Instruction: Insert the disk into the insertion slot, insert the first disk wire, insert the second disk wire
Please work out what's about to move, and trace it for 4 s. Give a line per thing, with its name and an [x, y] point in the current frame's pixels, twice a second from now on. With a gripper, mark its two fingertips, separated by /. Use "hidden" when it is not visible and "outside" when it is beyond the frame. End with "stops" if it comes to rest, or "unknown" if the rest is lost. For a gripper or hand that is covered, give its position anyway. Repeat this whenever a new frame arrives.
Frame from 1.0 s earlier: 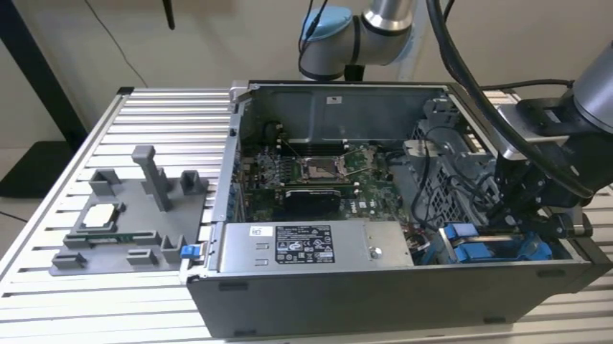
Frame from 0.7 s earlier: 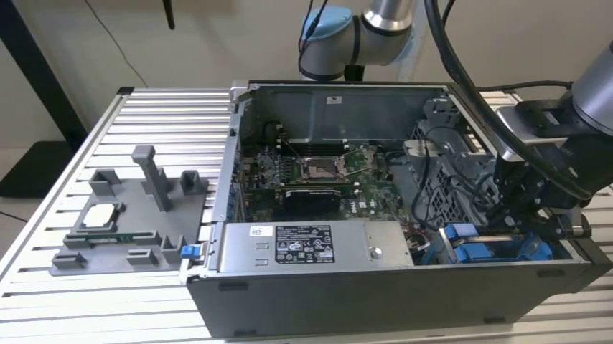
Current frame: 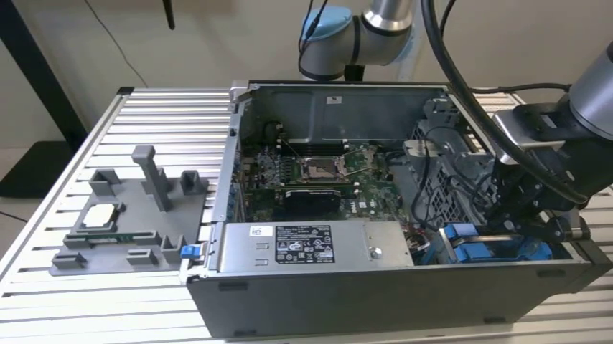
gripper: [485, 189]/[516, 251] [487, 186]/[518, 249] [491, 180]/[524, 242] [495, 174]/[529, 237] [498, 170]/[532, 233] [501, 165]/[537, 229] [504, 160]/[541, 224] [507, 155]/[545, 220] [508, 153]/[547, 218]

